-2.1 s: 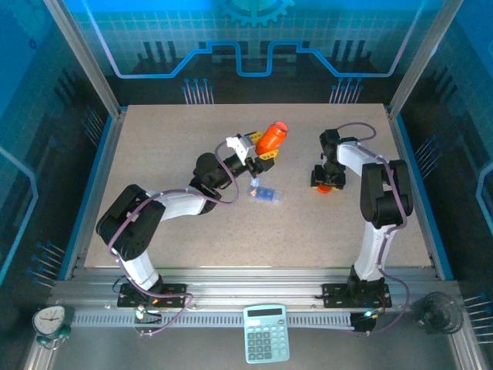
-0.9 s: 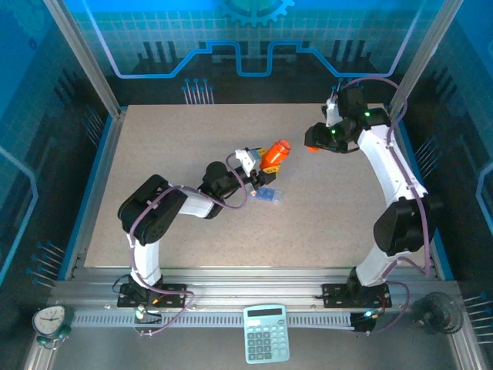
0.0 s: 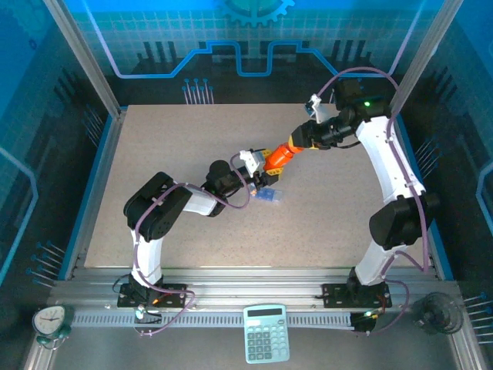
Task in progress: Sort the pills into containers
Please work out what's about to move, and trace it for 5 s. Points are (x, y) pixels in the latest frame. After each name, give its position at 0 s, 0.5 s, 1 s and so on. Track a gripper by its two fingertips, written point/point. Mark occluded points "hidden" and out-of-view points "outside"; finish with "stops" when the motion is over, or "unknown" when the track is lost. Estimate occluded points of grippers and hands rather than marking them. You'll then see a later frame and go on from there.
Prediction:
orange pill bottle: (279, 157) (279, 158) (279, 161) (279, 163) (280, 166) (280, 167) (281, 166) (281, 158) (281, 151) (280, 144) (280, 143)
orange bottle cap: (297, 145) (292, 150) (292, 153) (293, 155) (293, 158) (294, 159) (294, 159) (293, 150) (291, 141) (289, 133) (288, 132)
robot's left gripper: (275, 156)/(281, 168) (275, 157)/(282, 169) (276, 159)/(282, 172) (277, 163)/(282, 176) (277, 166)/(282, 178) (276, 168)/(281, 180) (279, 165)/(283, 177) (279, 158)/(284, 171) (279, 146)/(286, 157) stops
robot's right gripper: (291, 145)/(301, 146) (287, 150)/(297, 151) (288, 154)/(297, 154) (288, 157)/(298, 158) (288, 160)/(296, 162) (286, 161)/(295, 165) (283, 157)/(295, 164) (309, 122)/(320, 131) (314, 114)/(325, 120) (291, 121)/(303, 122) (285, 127)/(294, 128)

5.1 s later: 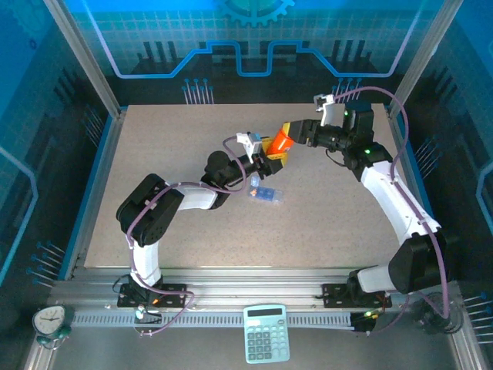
robot's left gripper: (280, 144)/(286, 155) (278, 144)/(285, 154) (278, 145)/(287, 156) (283, 145)/(292, 157) (278, 143)/(284, 154) (280, 147)/(284, 158) (280, 148)/(284, 158) (279, 149)/(284, 160) (278, 155)/(286, 166) (278, 148)/(285, 159) (277, 151)/(281, 163)
robot's right gripper: (285, 127)/(293, 127) (282, 128)/(291, 128) (283, 129)/(294, 132) (283, 123)/(301, 126) (291, 119)/(305, 116) (279, 130)/(291, 126) (281, 131)/(288, 128) (278, 132)/(286, 131) (280, 138)/(290, 139) (285, 120)/(302, 120) (279, 137)/(292, 133)

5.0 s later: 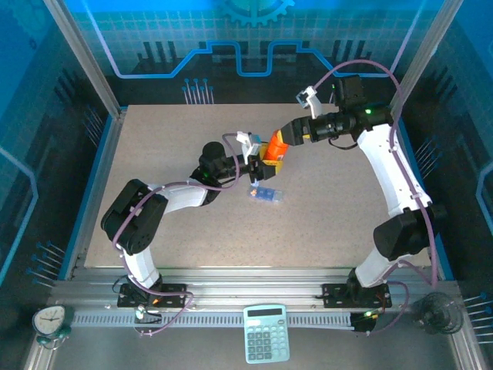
robot's right gripper: (279, 137)/(292, 133) (275, 142)/(286, 137) (274, 142)/(283, 140) (273, 148)/(284, 149) (273, 135)/(290, 139) (282, 127)/(297, 124) (274, 141)/(288, 134) (274, 142)/(282, 139) (276, 144)/(286, 144) (278, 130)/(296, 132) (286, 127)/(299, 122)

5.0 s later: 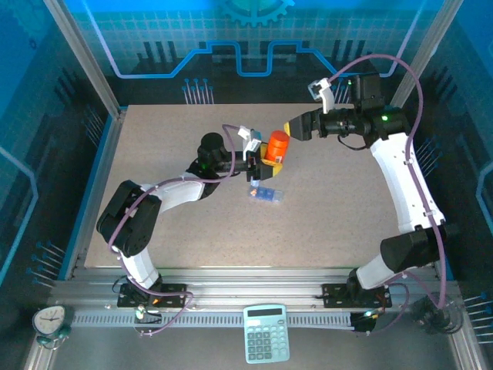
orange pill bottle: (277, 149) (277, 151) (277, 154) (277, 155) (276, 156) (276, 156) (277, 156) (277, 157) (276, 159) (275, 159) (274, 149)
orange bottle cap: (280, 137) (280, 140) (280, 143) (280, 144) (280, 145) (281, 145) (282, 145) (281, 146) (280, 148) (279, 148) (277, 137)
robot's left gripper: (279, 155)/(281, 166) (280, 158)/(281, 169) (279, 160)/(280, 170) (275, 166)/(280, 177) (274, 160)/(280, 171) (277, 155)/(281, 167) (280, 160)/(281, 172) (280, 161)/(281, 173) (278, 163)/(280, 173) (275, 165)/(280, 175) (275, 152)/(279, 163)
robot's right gripper: (286, 128)/(299, 122) (274, 140)/(286, 132) (274, 142)/(282, 138) (274, 150)/(284, 149) (274, 143)/(286, 143) (281, 130)/(298, 126) (277, 141)/(292, 133) (275, 147)/(285, 140) (274, 147)/(283, 143) (273, 148)/(283, 148) (285, 125)/(300, 125)

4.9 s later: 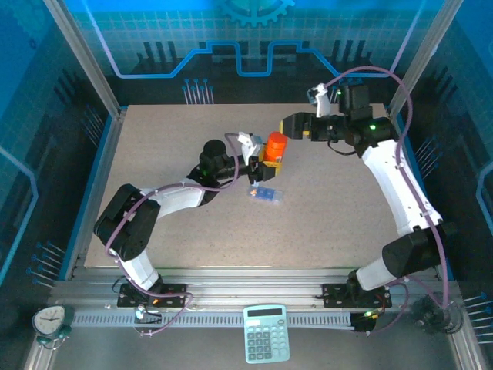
robot's right gripper: (281, 128)/(296, 129) (279, 136)/(293, 129) (272, 140)/(282, 133) (271, 140)/(279, 136) (271, 143)/(281, 142) (272, 138)/(287, 137) (286, 123)/(300, 118) (278, 139)/(289, 131) (275, 139)/(281, 134) (274, 145)/(283, 143) (275, 145)/(285, 144)

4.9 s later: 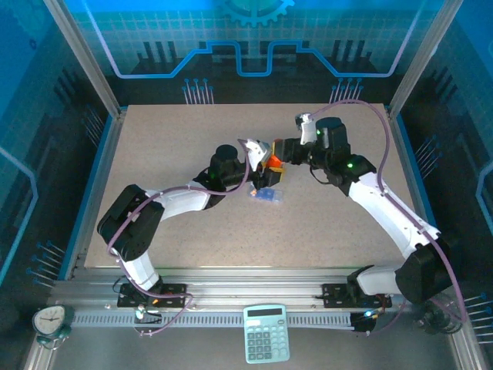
orange bottle cap: (280, 146) (283, 142) (282, 142) (281, 142) (280, 143) (278, 143) (277, 152) (283, 140) (283, 135) (285, 140) (285, 143)
robot's left gripper: (278, 161)/(284, 171) (280, 155)/(286, 166) (278, 152)/(281, 164) (280, 160)/(281, 171) (280, 161)/(281, 172) (278, 162)/(279, 172) (277, 169)/(282, 178) (280, 156)/(285, 167) (284, 152)/(286, 163) (286, 159)/(286, 168) (287, 159)/(286, 169)
robot's right gripper: (274, 146)/(285, 145) (277, 139)/(295, 139) (289, 128)/(303, 122) (277, 146)/(291, 136) (275, 148)/(285, 141) (273, 147)/(281, 143) (272, 153)/(282, 153) (282, 140)/(299, 141) (286, 136)/(298, 131) (277, 136)/(286, 129) (277, 138)/(282, 134)

